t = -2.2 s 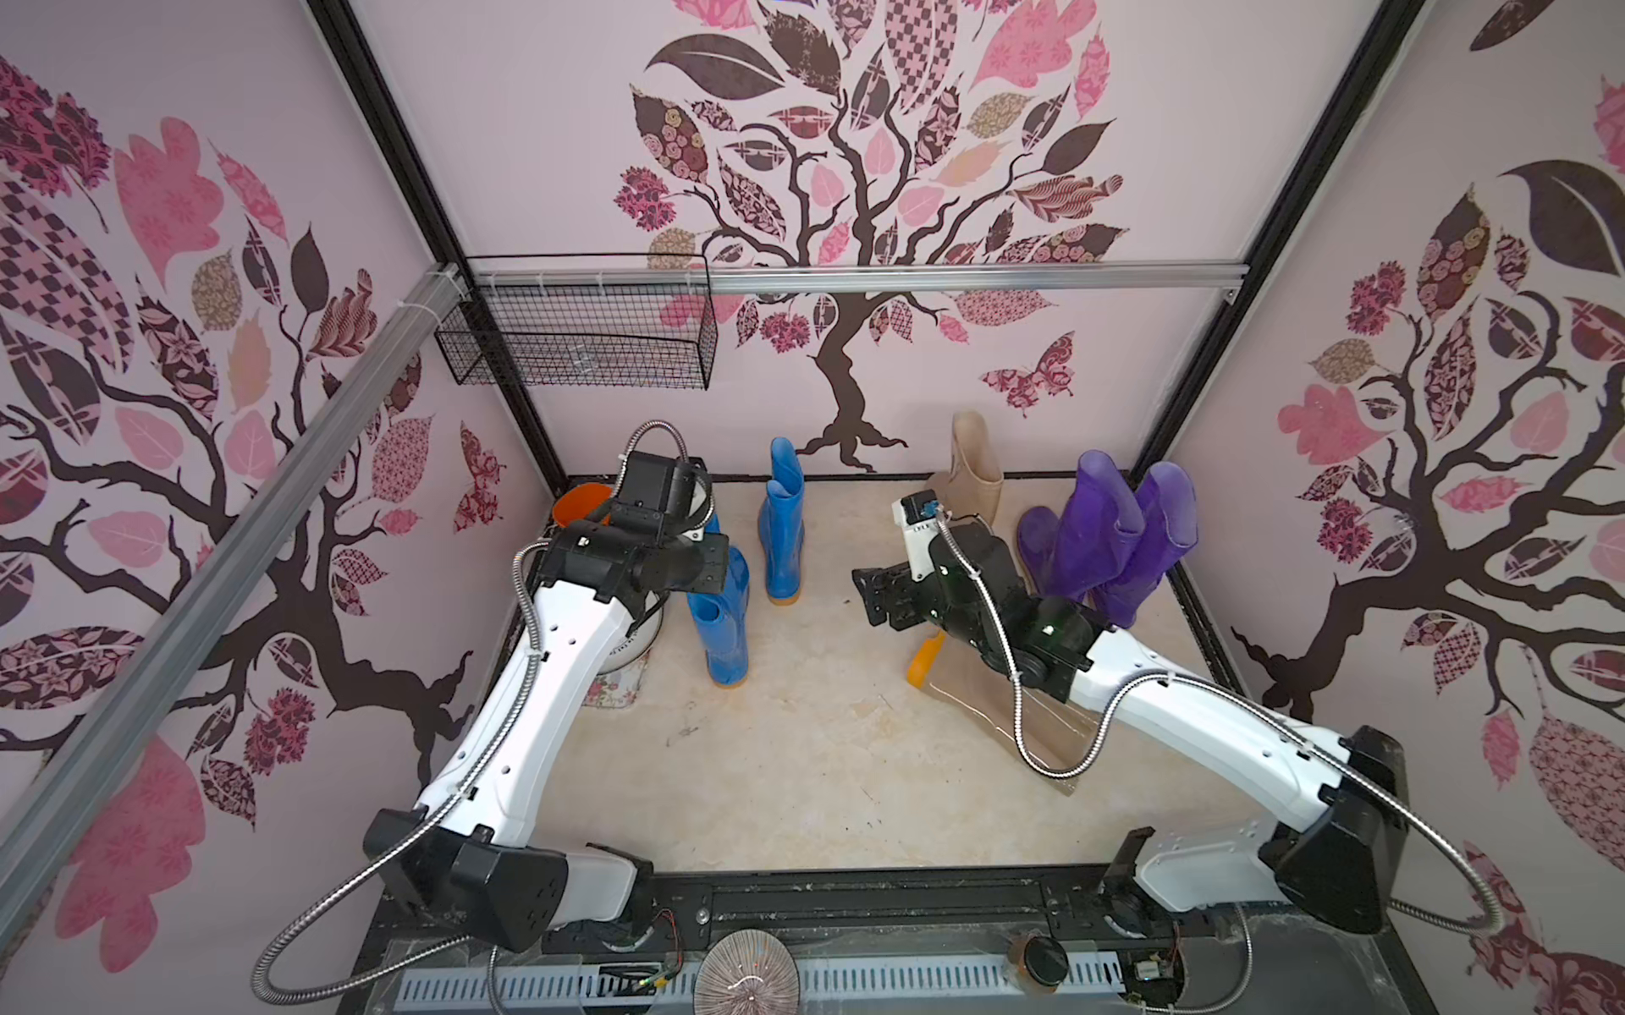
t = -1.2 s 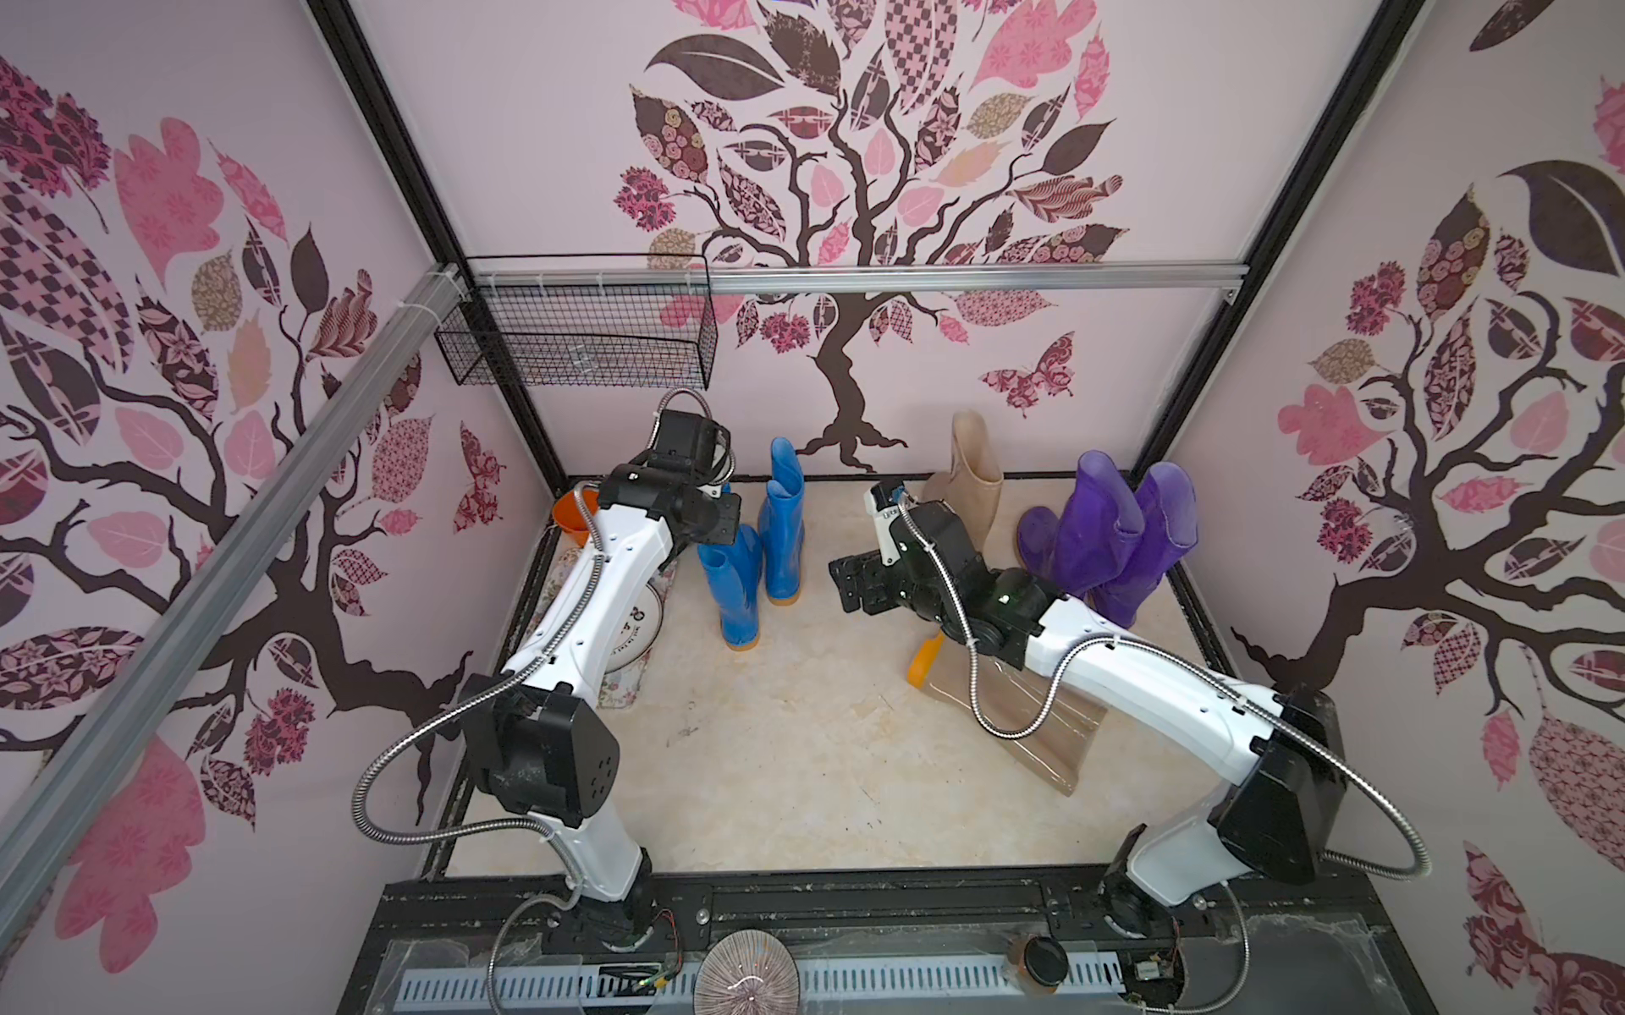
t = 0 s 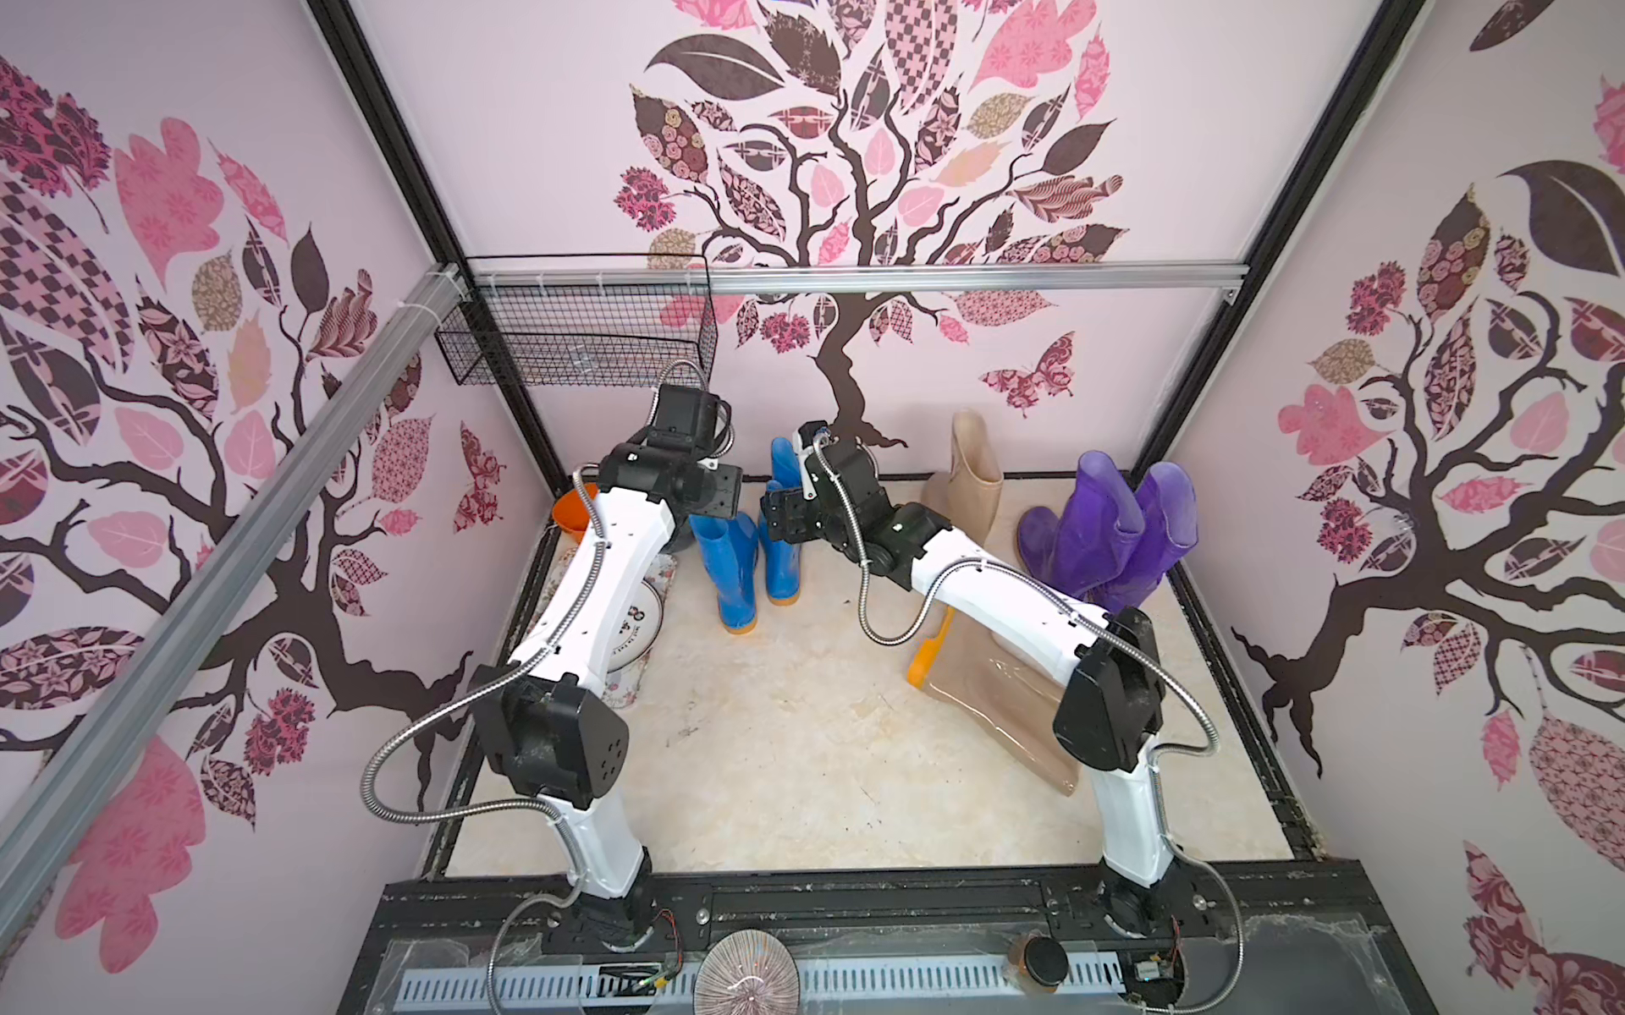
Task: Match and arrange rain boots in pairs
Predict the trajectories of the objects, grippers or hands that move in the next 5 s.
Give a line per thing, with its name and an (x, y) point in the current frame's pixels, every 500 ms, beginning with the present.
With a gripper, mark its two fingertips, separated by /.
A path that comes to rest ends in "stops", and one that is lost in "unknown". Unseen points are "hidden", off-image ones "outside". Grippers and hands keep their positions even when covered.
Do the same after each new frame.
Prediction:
left gripper: (714, 507)/(731, 507) (683, 510)/(711, 502) (681, 515)/(708, 507) (678, 518)/(706, 510) (678, 520)/(706, 512) (678, 520)/(706, 513) (678, 521)/(706, 513) (678, 523)/(706, 515) (697, 522)/(724, 517) (744, 520)/(769, 520) (828, 540)/(851, 561)
right gripper: (764, 500)/(772, 535) (780, 513)/(785, 535) (782, 518)/(787, 538) (780, 523)/(785, 543) (777, 525)/(782, 545) (775, 525)/(780, 546) (774, 526)/(780, 547) (768, 524)/(778, 553) (799, 513)/(812, 554) (899, 500)/(911, 548) (1051, 627)/(1041, 662)

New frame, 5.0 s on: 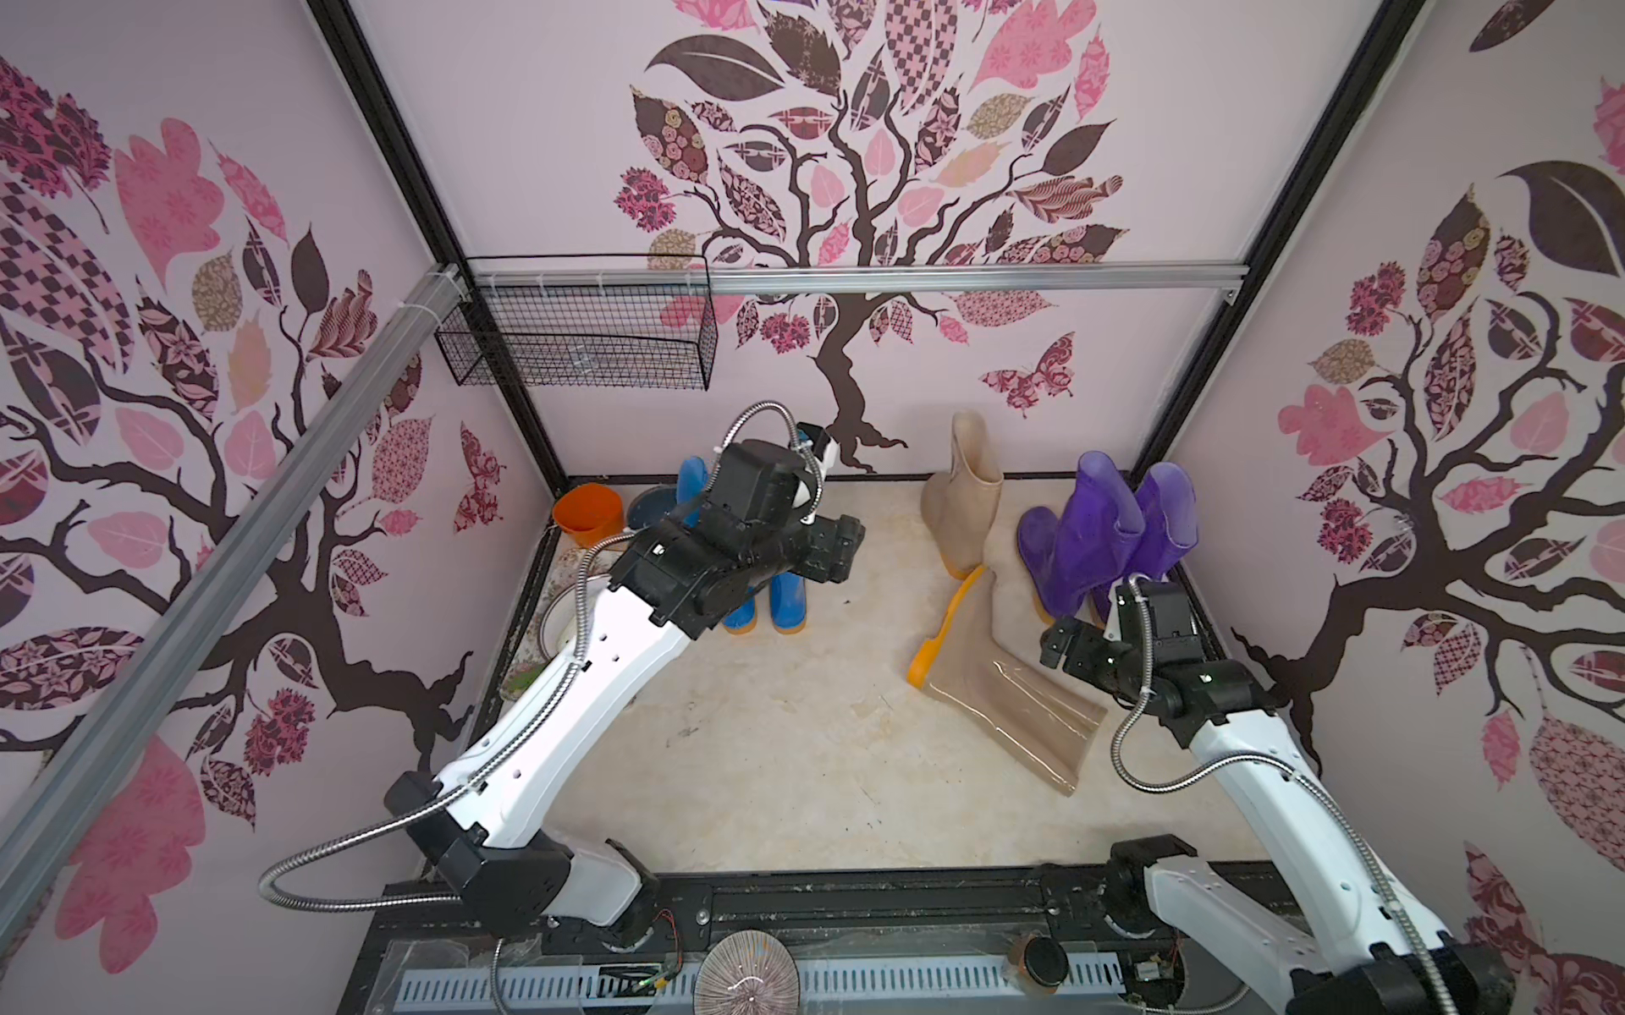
left gripper: (828, 540)/(851, 561) (873, 586)/(896, 606) (873, 586)/(896, 606) (873, 586)/(896, 606) (873, 586)/(896, 606) (873, 586)/(896, 606) (873, 586)/(896, 606) (873, 586)/(896, 606) (873, 586)/(896, 606) (873, 586)/(896, 606) (889, 596)/(905, 620)
right gripper: (1051, 627)/(1041, 662) (1069, 678)/(1056, 705) (1075, 688)/(1065, 712) (1073, 702)/(1062, 725) (1074, 678)/(1065, 704) (1078, 643)/(1070, 673) (1073, 662)/(1060, 692) (1068, 672)/(1055, 698) (1064, 681)/(1054, 701) (1065, 682)/(1055, 700) (1063, 646)/(1062, 666)

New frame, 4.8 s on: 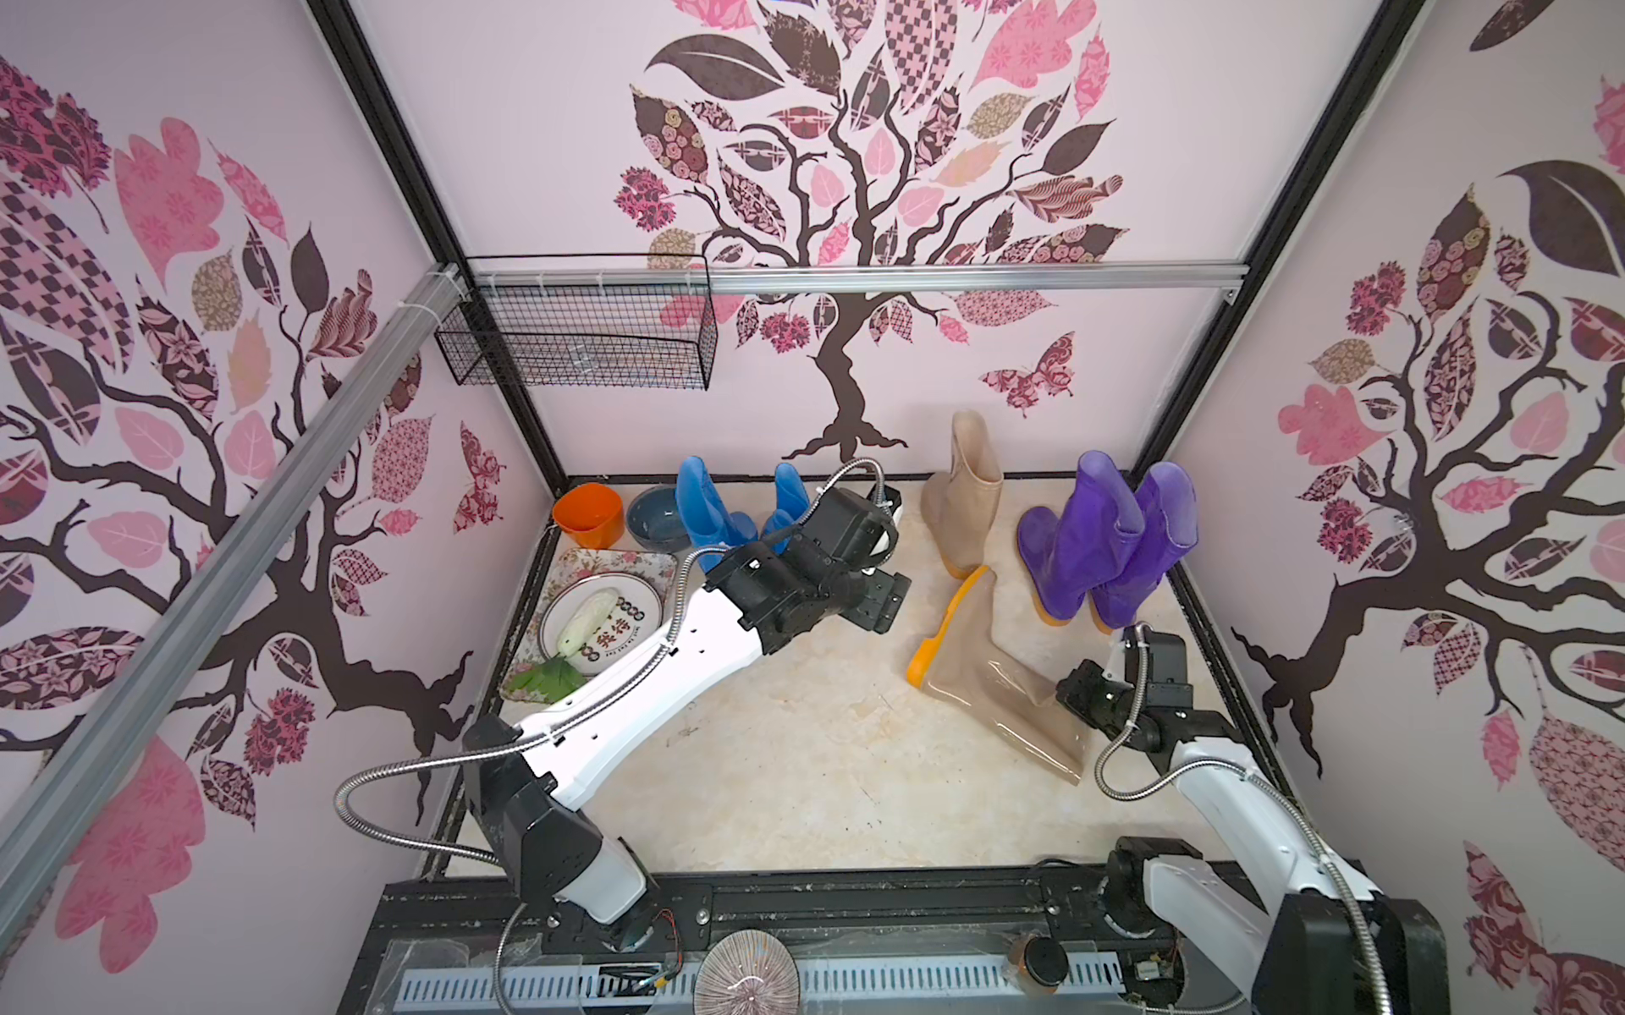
beige rain boot: (998, 680) (990, 634) (1001, 633) (1006, 631) (1002, 628) (997, 628) (998, 642) (978, 644) (941, 635) (913, 614) (901, 578)
left gripper: (873, 586)/(896, 606) (911, 612)/(919, 639) (965, 645)/(983, 678) (1003, 664)/(1027, 699) (1016, 661)/(1044, 696) (1022, 663)/(1053, 697) (1003, 666)/(1031, 696) (966, 657)/(990, 682) (925, 639)/(948, 661) (894, 612)/(918, 632) (882, 576)/(906, 596)
right gripper: (1066, 678)/(1056, 695) (1059, 599)/(1072, 622) (1052, 586)/(1065, 611) (1047, 578)/(1060, 603) (1043, 577)/(1055, 602) (1038, 576)/(1051, 601) (1033, 538)/(1055, 578) (1031, 513)/(1058, 562) (1031, 515)/(1057, 559) stops

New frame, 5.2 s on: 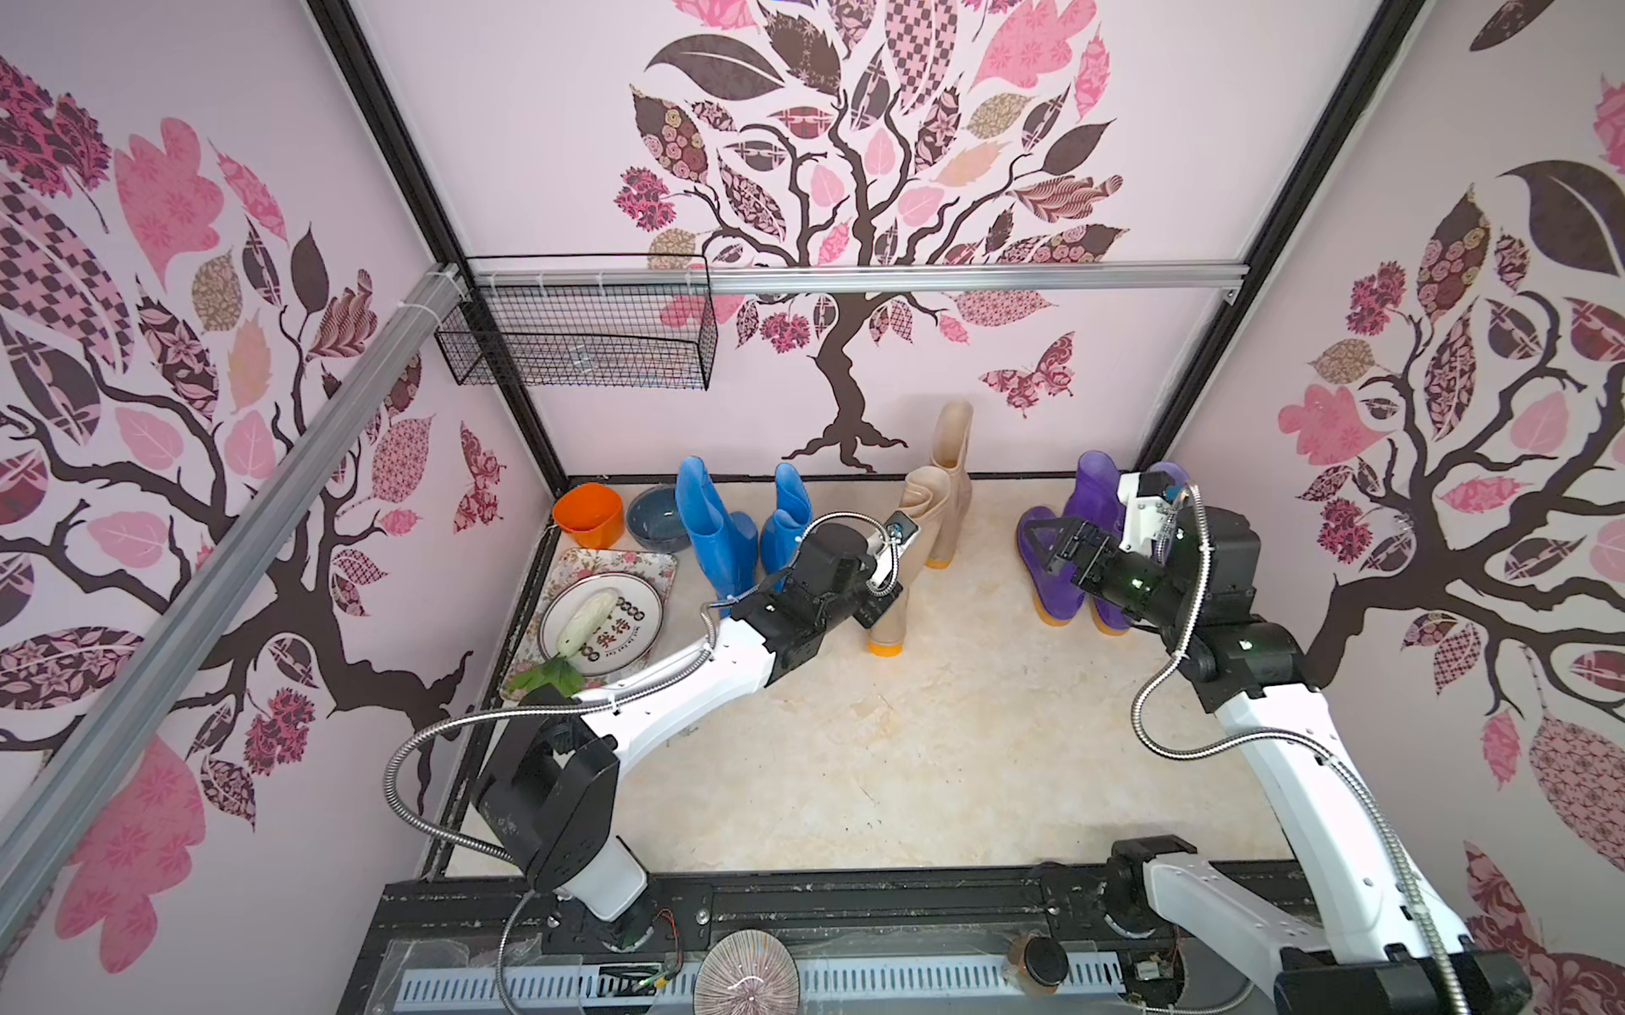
beige rain boot: (899, 563) (901, 556) (901, 565) (898, 578) (896, 584) (900, 586) (895, 585) (895, 585) (900, 588) (940, 604) (976, 606)
left gripper: (881, 561)/(904, 581) (884, 558)/(909, 579) (880, 569)/(907, 590) (877, 574)/(908, 594) (862, 551)/(902, 564) (837, 532)/(875, 543) (823, 532)/(858, 545) (821, 528)/(854, 540) (822, 528)/(857, 540) (835, 522)/(870, 536) (863, 510)/(897, 524)
right gripper: (1031, 528)/(1049, 568) (1028, 530)/(1046, 571) (1019, 540)/(1040, 579) (1009, 547)/(1033, 584) (986, 541)/(1011, 576) (941, 524)/(964, 558) (918, 529)/(936, 558) (908, 530)/(921, 554) (923, 536)/(932, 557) (957, 549)/(964, 569) (990, 550)/(998, 570)

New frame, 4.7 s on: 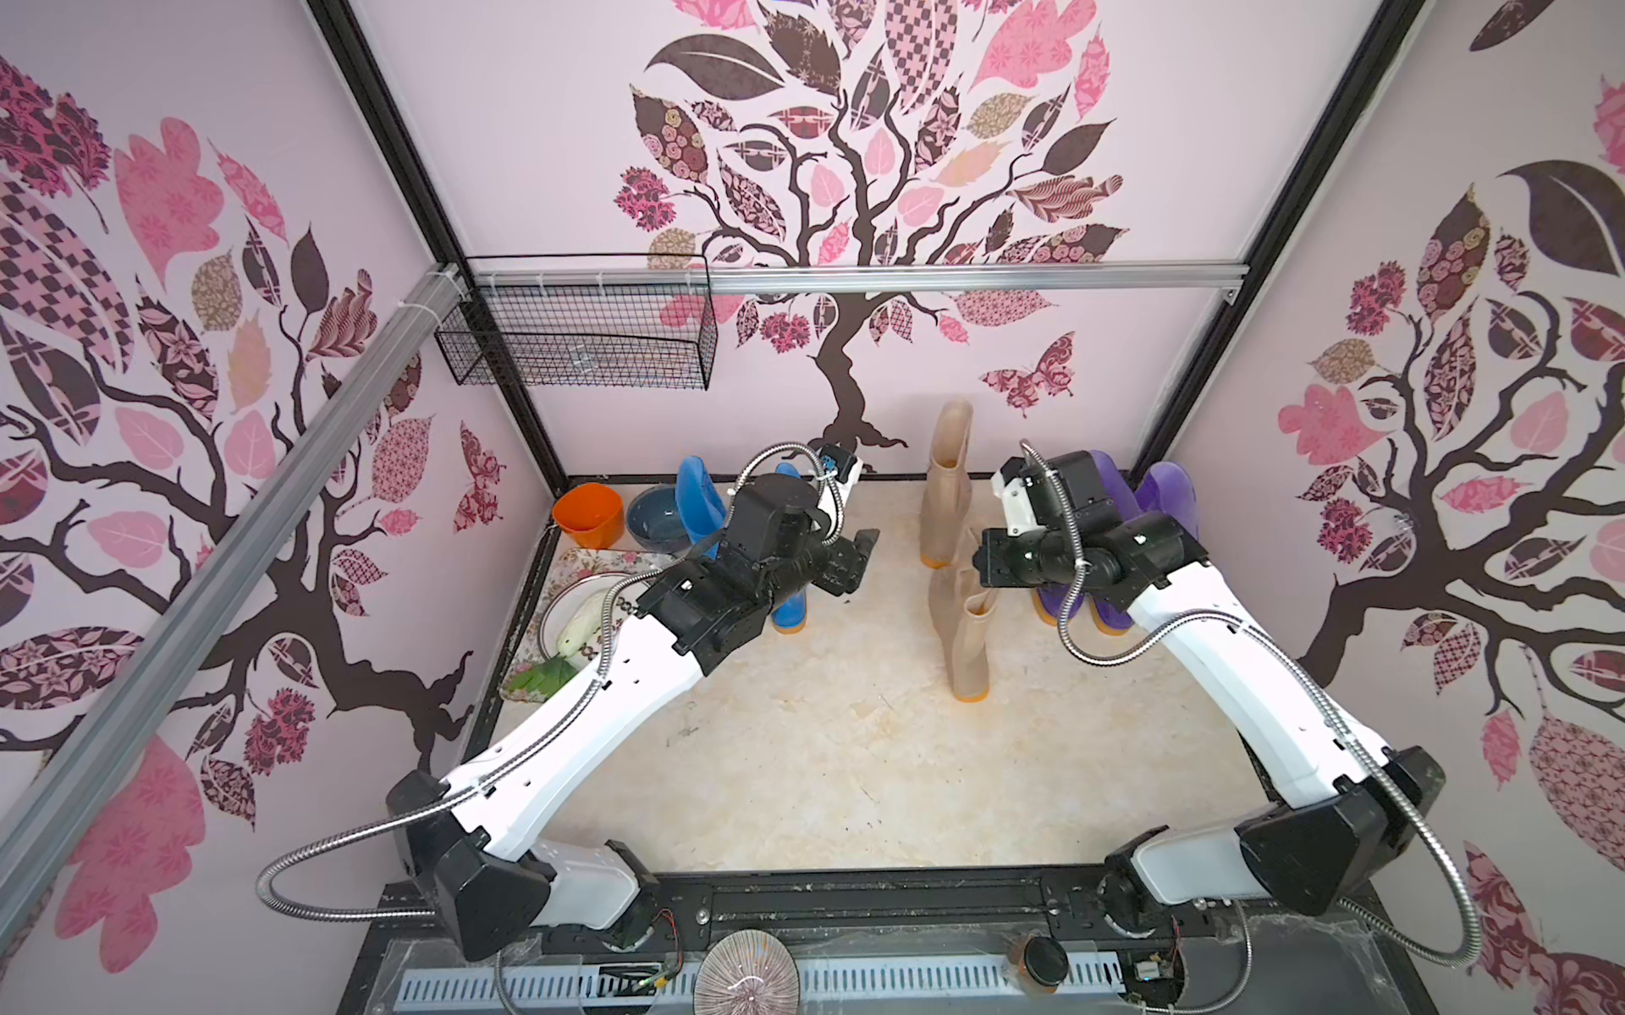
beige rain boot: (965, 614) (983, 601) (991, 612) (1000, 619) stops
beige rain boot: (945, 487) (945, 487) (945, 487) (945, 487) (945, 487) (945, 487) (945, 487) (945, 487) (945, 487) (938, 495) (927, 521)
left gripper: (843, 518)/(878, 533) (876, 505)/(909, 518) (890, 502)/(921, 514) (910, 493)/(939, 507) (932, 482)/(961, 497) (944, 475)/(973, 489) (948, 468)/(972, 480) (947, 460)/(964, 470) (943, 453)/(959, 463) (938, 452)/(953, 462) (935, 469)/(952, 479)
right gripper: (975, 556)/(983, 576) (1000, 546)/(1008, 566) (1000, 549)/(1010, 571) (1006, 548)/(1012, 578) (1019, 545)/(1018, 584) (1035, 545)/(1032, 586) (1047, 554)/(1042, 597) (1055, 569)/(1051, 612) (1063, 582)/(1059, 625) stops

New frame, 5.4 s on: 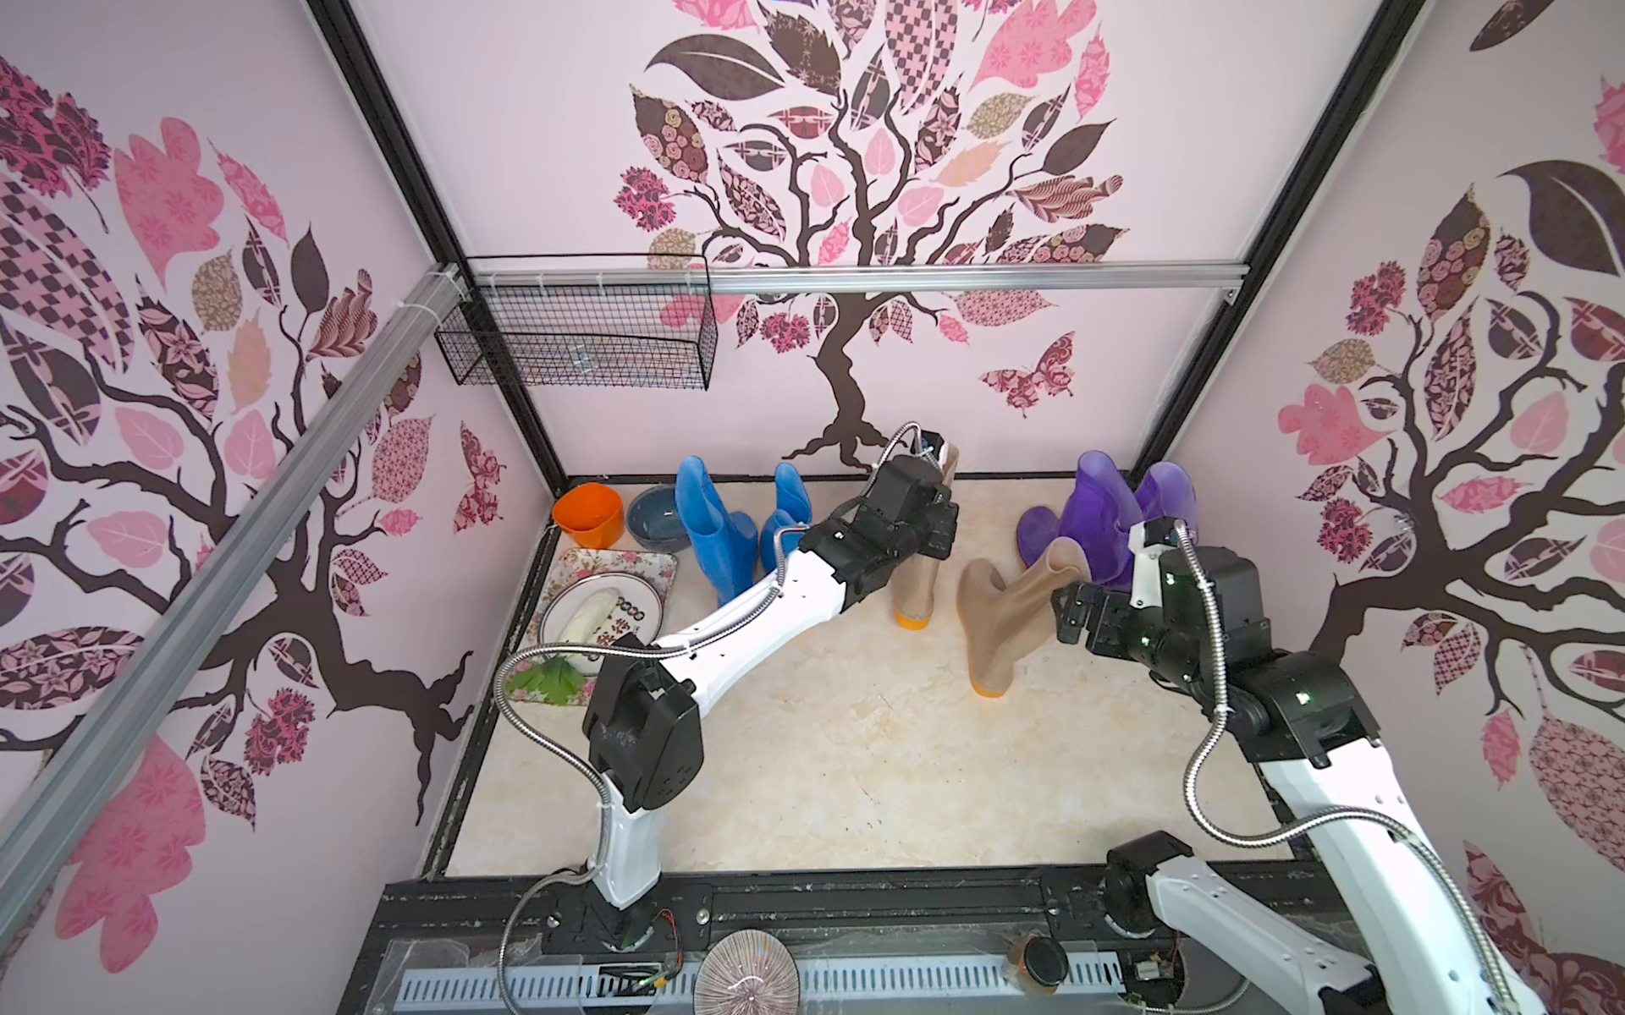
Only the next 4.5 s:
beige rain boot: (1011, 617) (1011, 617) (1011, 617) (1010, 616) (1007, 613) (1006, 606) (976, 557) (950, 540) (942, 548) (937, 547)
beige rain boot: (922, 546) (930, 567) (938, 586) (940, 593) (935, 591) (926, 574) (894, 526) (882, 530) (881, 546) (883, 552)
left gripper: (937, 492)/(955, 502) (945, 515)/(963, 525) (954, 537)/(972, 547) (957, 549)/(974, 559) (948, 546)/(966, 556) (934, 528)/(952, 538) (899, 475)/(917, 485) (888, 482)/(905, 492) (887, 505)/(905, 515) (892, 514)/(909, 524)
right gripper: (1056, 596)/(1059, 639) (1060, 592)/(1062, 635) (1064, 589)/(1064, 632) (1062, 585)/(1061, 625) (1056, 577)/(1054, 609) (1044, 561)/(1044, 585) (1003, 496)/(1009, 519) (972, 480)/(976, 501) (956, 492)/(959, 511) (947, 496)/(953, 514)

